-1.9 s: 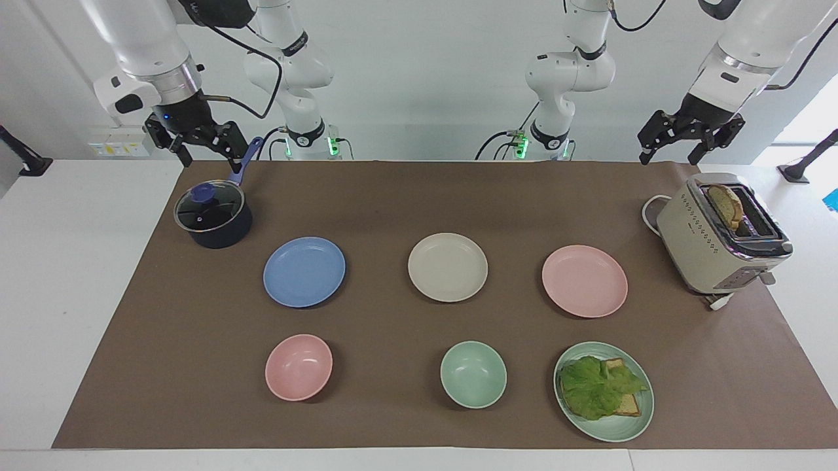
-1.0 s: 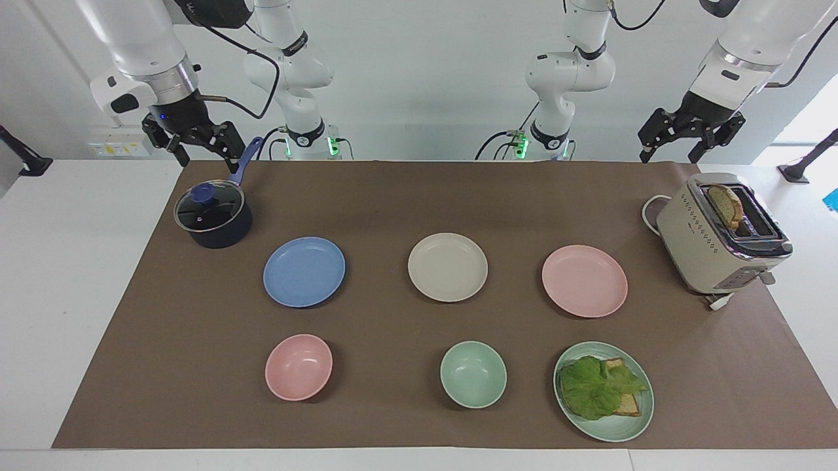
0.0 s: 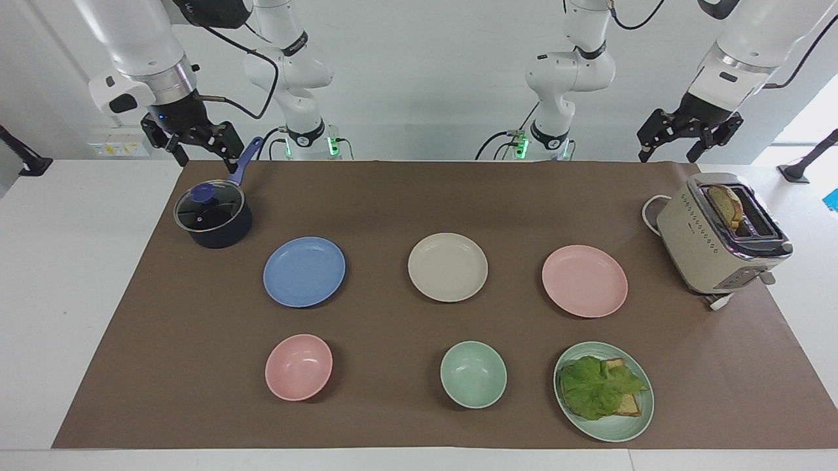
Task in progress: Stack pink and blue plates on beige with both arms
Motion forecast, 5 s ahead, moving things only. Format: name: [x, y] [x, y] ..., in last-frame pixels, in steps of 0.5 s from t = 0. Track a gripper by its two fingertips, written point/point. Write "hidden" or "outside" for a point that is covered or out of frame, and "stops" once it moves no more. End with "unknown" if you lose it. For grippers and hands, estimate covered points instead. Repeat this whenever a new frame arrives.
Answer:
pink plate: [584, 280] [584, 280] [584, 280] [584, 280] [584, 280] [584, 280] [581, 281] [590, 270] [582, 249] [515, 244] [464, 255]
robot's left gripper: [645, 159]/[690, 158] [641, 164]/[685, 163] [630, 202]/[671, 201] [616, 249]/[654, 247] [602, 278]/[637, 276] [601, 278]/[633, 277] [609, 280]/[623, 279] [627, 268]/[629, 268] [631, 240]/[632, 241] [552, 236]/[553, 236] [498, 249]/[500, 249]

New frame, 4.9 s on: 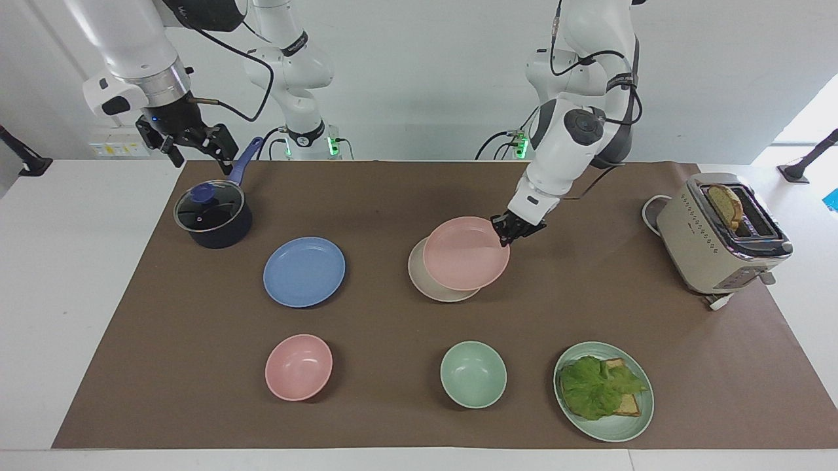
pink plate: [466, 253] [458, 261] [455, 265] stops
robot's left gripper: [504, 246]/[505, 246] [489, 256]/[491, 256] [490, 261]/[492, 260] [490, 262]/[496, 262] [503, 262]/[536, 260] [570, 244]/[608, 242] [615, 221]/[655, 222] [636, 196]/[679, 196] [647, 168]/[693, 169] [648, 161]/[693, 162] [648, 161]/[693, 162]
robot's right gripper: [181, 163]/[227, 171] [181, 163]/[227, 171] [181, 163]/[227, 171] [181, 163]/[226, 171] [180, 163]/[225, 171] [180, 163]/[225, 171] [170, 169]/[216, 176] [186, 193]/[229, 199] [217, 241]/[255, 244] [235, 269]/[263, 269] [249, 276]/[276, 275]

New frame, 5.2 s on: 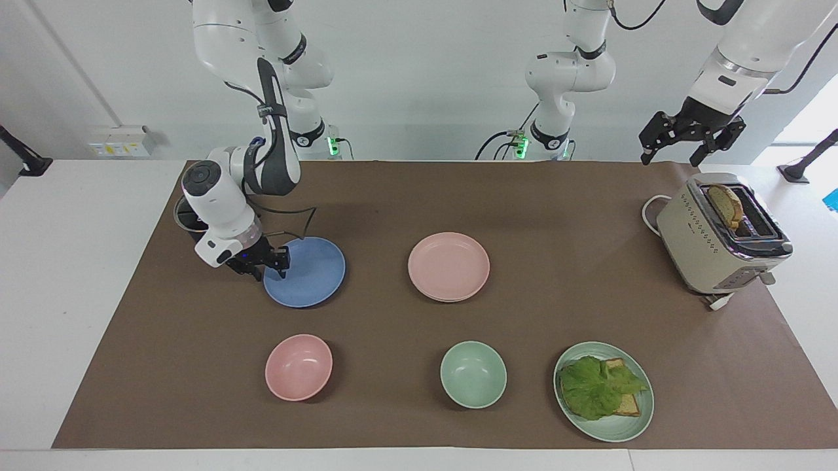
blue plate: [304, 271] [313, 272] [334, 263] [388, 258] [431, 259] [453, 262] stops
robot's right gripper: [258, 278]/[282, 275] [272, 277]/[274, 276] [289, 267]/[291, 266] [348, 262]/[350, 262] [389, 263]/[390, 263] [412, 267]/[413, 266] [412, 267]/[413, 267] [400, 268]/[419, 264] [328, 255]/[364, 252] [237, 209]/[277, 212] [187, 159]/[231, 167]

